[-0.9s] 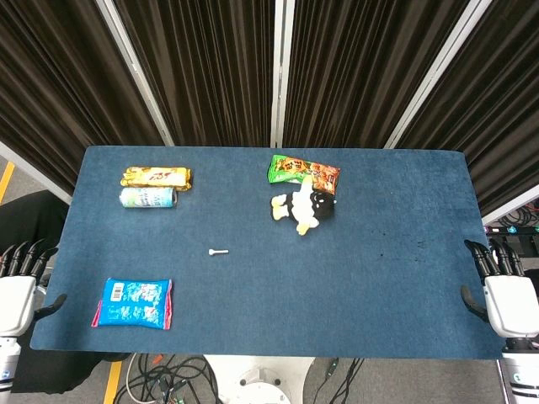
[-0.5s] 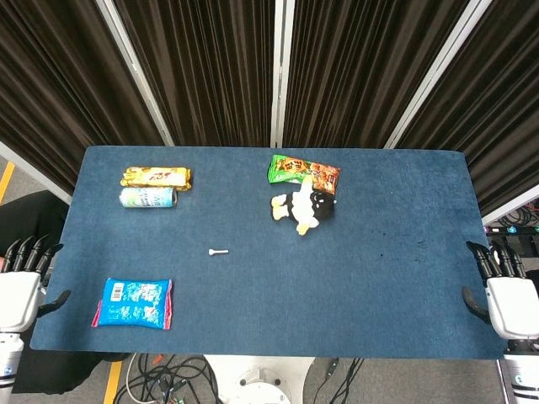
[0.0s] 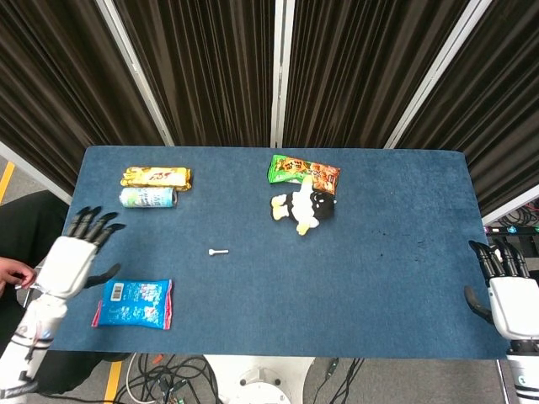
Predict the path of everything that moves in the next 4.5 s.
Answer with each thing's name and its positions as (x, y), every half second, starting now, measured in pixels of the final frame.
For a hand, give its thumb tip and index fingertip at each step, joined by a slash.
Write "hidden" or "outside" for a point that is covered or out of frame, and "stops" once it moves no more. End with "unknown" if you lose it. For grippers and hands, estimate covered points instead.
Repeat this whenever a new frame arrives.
left robot hand: (120, 265)/(125, 226) (190, 247)/(200, 232) (216, 252)/(224, 229) (216, 251)/(222, 229) (222, 252)/(227, 235) (225, 256)/(231, 238) (225, 255)/(230, 238) (227, 251)/(228, 239) (226, 250)/(227, 240) (205, 241)/(208, 215)
person's left hand: (20, 281)/(24, 286) (10, 289)/(13, 295) (16, 289)/(19, 293) (15, 289)/(19, 293) (15, 288)/(18, 293) (13, 287)/(17, 294) (13, 288)/(16, 293) (13, 287)/(16, 292) (10, 291)/(15, 292) (13, 293)/(20, 291)

